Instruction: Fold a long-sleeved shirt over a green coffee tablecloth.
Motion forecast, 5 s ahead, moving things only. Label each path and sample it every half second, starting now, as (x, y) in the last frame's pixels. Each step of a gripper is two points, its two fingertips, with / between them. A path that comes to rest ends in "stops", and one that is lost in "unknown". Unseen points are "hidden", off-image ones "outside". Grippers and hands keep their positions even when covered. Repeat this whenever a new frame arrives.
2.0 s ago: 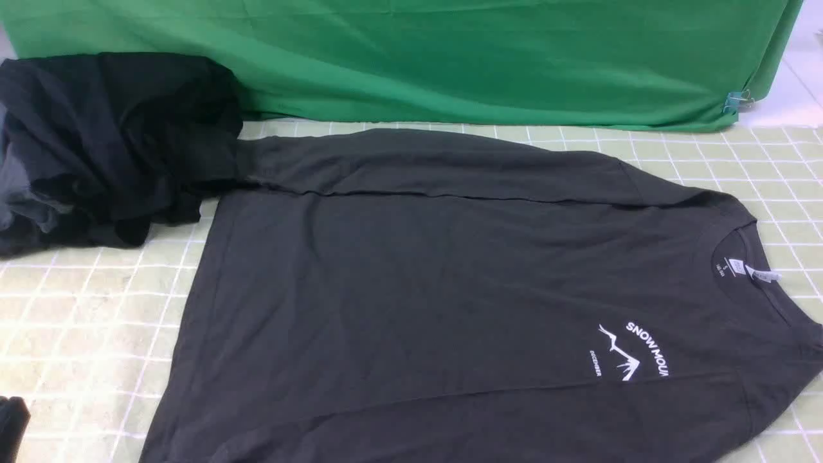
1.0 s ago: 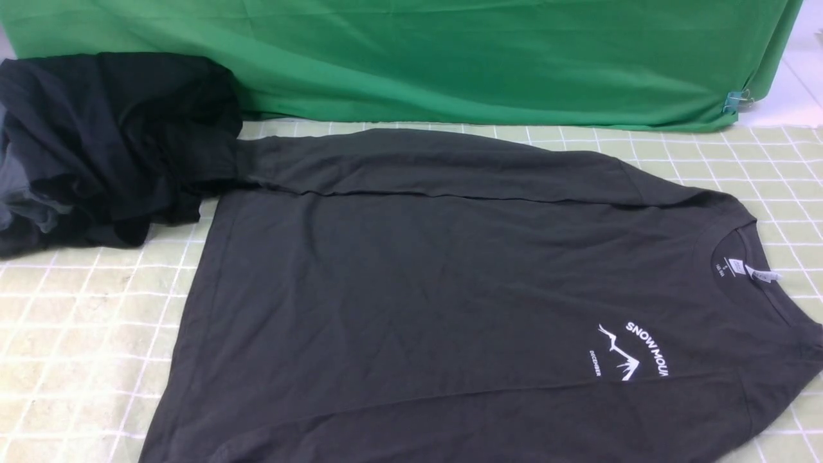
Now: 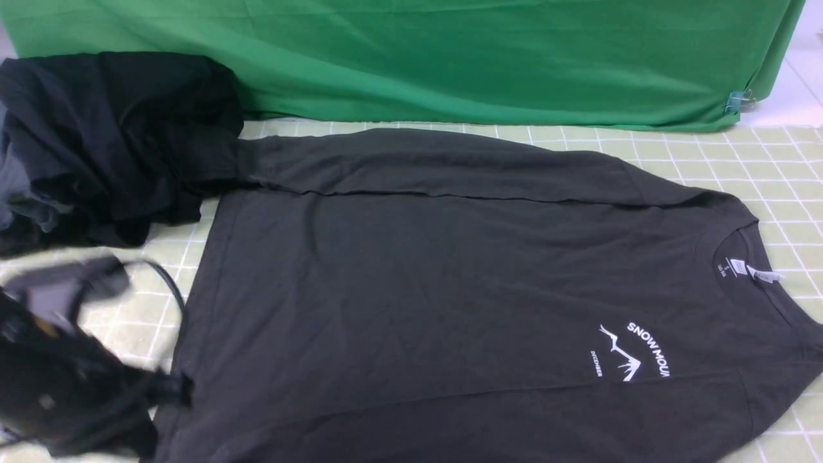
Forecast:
dark long-sleeved shirt: (465, 322) (465, 322) (464, 320) (463, 318) (455, 311) (452, 308) (450, 306) (452, 311) (458, 322) stops
robot's left gripper: (146, 440)/(146, 440) (160, 445)/(178, 447) outside (200, 382)/(202, 383) (221, 155)/(223, 155) (233, 174)/(235, 174) (230, 176)/(232, 176) (231, 197)/(233, 197) (243, 207)/(245, 208) (229, 222)/(235, 223) (210, 185)/(259, 184)
robot's right gripper: outside (795, 277)/(795, 277) (786, 268)/(788, 267) (782, 271)/(786, 270) (719, 362)/(723, 360) (574, 408)/(605, 379) (543, 429)/(571, 407) (585, 439)/(588, 437) outside outside (615, 394)/(655, 366)

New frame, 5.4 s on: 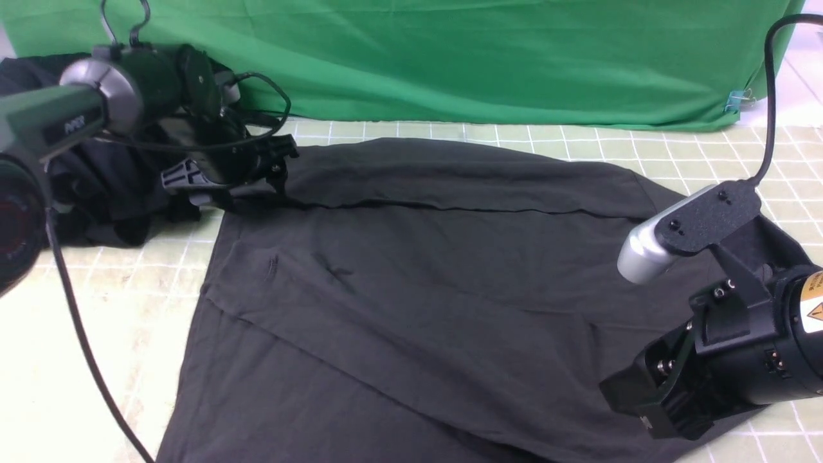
dark long-sleeved shirt: (458, 316) (458, 316) (458, 318) (457, 322) (457, 326) (457, 327) (457, 327) (457, 327) (456, 328) (454, 333) (449, 333)
robot's left gripper: (238, 203)/(281, 190) (264, 195)/(286, 184) (274, 178)/(276, 177) (268, 207)/(270, 206) (236, 310)/(238, 310) (221, 341)/(265, 337) (167, 437)/(238, 438) outside outside outside outside
robot's right gripper: (614, 390)/(655, 362) (615, 390)/(655, 362) (618, 388)/(659, 359) (670, 328)/(717, 301) (671, 326)/(719, 300) (695, 296)/(747, 274) (751, 283)/(805, 267) (724, 282)/(774, 263) (697, 406)/(724, 377) outside outside

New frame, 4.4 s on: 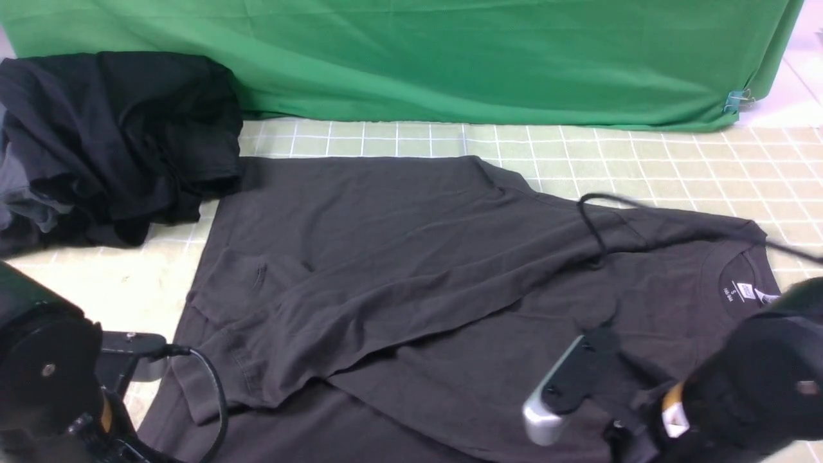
dark long-sleeved shirt: (455, 332) (450, 340) (445, 306) (450, 268) (445, 258) stops
robot's left gripper: outside outside (76, 328)/(80, 328) (169, 166)/(172, 166) (197, 158)/(203, 158) (174, 108)/(207, 107) (278, 239)/(278, 239) (235, 298)/(236, 298) (239, 298)/(239, 298) (240, 298)/(241, 298) (193, 195)/(194, 195)
robot's right gripper: outside outside (638, 359)/(640, 357) (569, 197)/(572, 195) (523, 189)/(537, 180) (572, 130)/(583, 124) (751, 235)/(763, 234) (713, 296)/(748, 292) (753, 239)/(755, 238) (741, 222)/(751, 219) (744, 136)/(771, 131)

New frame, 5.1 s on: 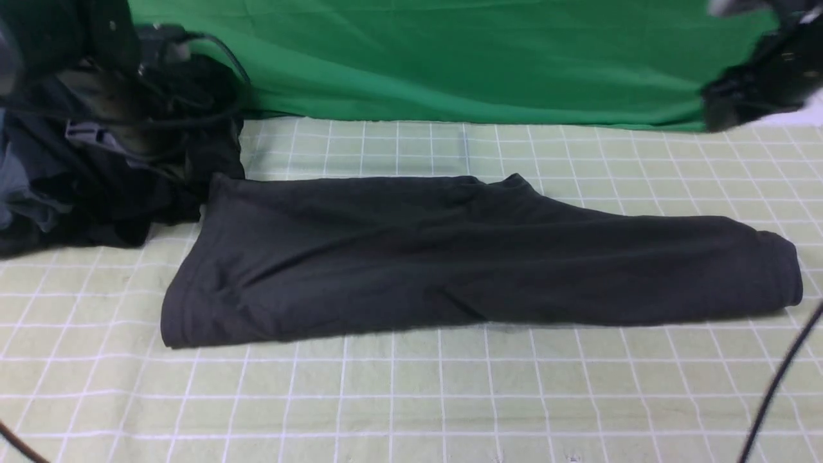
dark long-sleeved shirt: (450, 260) (450, 260) (450, 260) (447, 252) (443, 245) (440, 247) (442, 251) (444, 253) (444, 253) (444, 253) (477, 258)
robot's left gripper: (185, 172)/(186, 172) (198, 181)/(233, 181) (219, 194)/(223, 194) (212, 163)/(214, 163) (213, 166)/(216, 166) (204, 144)/(210, 144) (142, 95)/(201, 101) (256, 196)/(256, 196) (240, 304)/(240, 304) (241, 304)/(241, 304) (220, 258)/(220, 258)
robot's right gripper: (704, 125)/(726, 122) (554, 154)/(576, 146) (543, 159)/(569, 151) (499, 178)/(531, 168) (507, 165)/(509, 164) (497, 150)/(513, 145) (597, 86)/(614, 79) (822, 212)/outside (736, 264)/(792, 269) (748, 271)/(753, 271) outside

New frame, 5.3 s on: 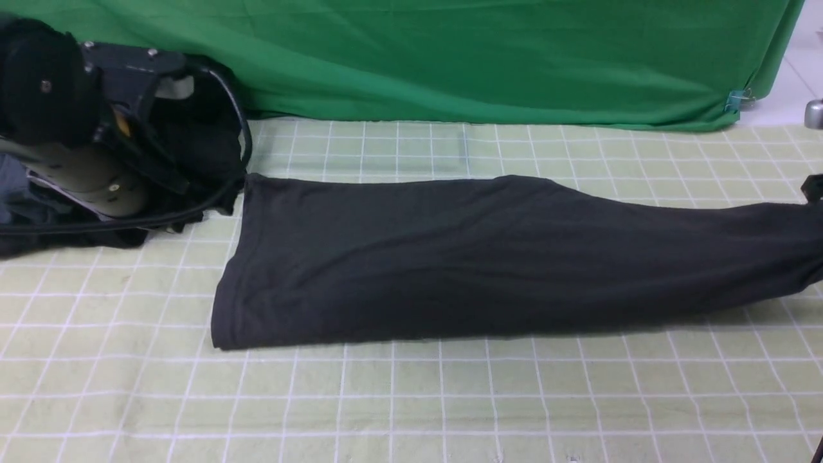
dark long-sleeved shirt: (496, 261) (465, 255) (405, 258) (389, 263) (383, 264) (383, 263) (383, 262) (375, 261) stops
robot's left gripper: (178, 218)/(178, 218) (163, 216)/(164, 216) (124, 205)/(124, 205) (85, 206)/(85, 206) (152, 191)/(153, 191) (259, 243)/(286, 239) (262, 255)/(285, 252) (216, 222)/(218, 222) (200, 222)/(224, 219) (174, 259)/(219, 254) (210, 294)/(253, 288)
robot's right gripper: outside (670, 131)/(672, 131) (378, 153)/(381, 153) (251, 239)/(270, 238) (413, 157)/(433, 147) (637, 191)/(638, 191) (634, 187)/(635, 187) (622, 176)/(622, 176) (591, 180)/(594, 179) (594, 199)/(600, 196) (592, 197)/(599, 193)

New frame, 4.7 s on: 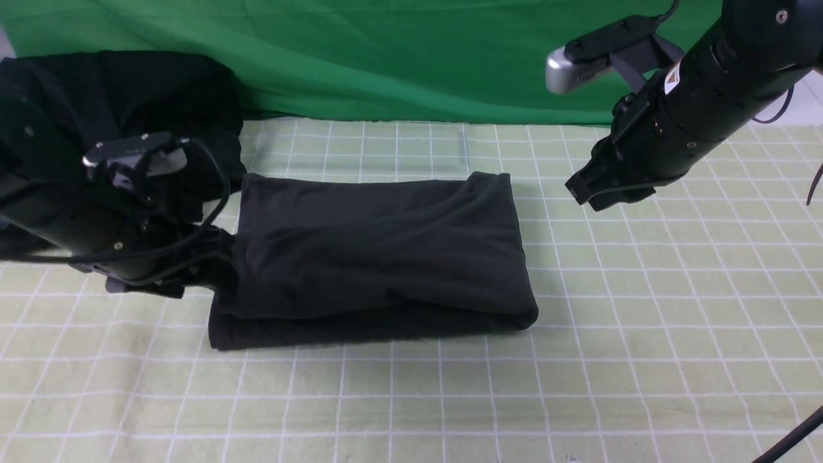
robot's left gripper: (187, 287)/(231, 284) (225, 315)/(256, 311) (229, 302)/(232, 302) (211, 315)/(214, 316) (147, 276)/(194, 281) (295, 266)/(296, 266) (238, 334)/(239, 334) (206, 267)/(206, 267) (68, 130)/(69, 130) outside outside
robot's right gripper: (593, 199)/(600, 196) (591, 196)/(599, 192) (592, 200)/(601, 195) (586, 209)/(597, 204) (574, 215)/(587, 208) (479, 292)/(481, 290) (506, 319)/(506, 319) (563, 259)/(563, 259) outside outside outside

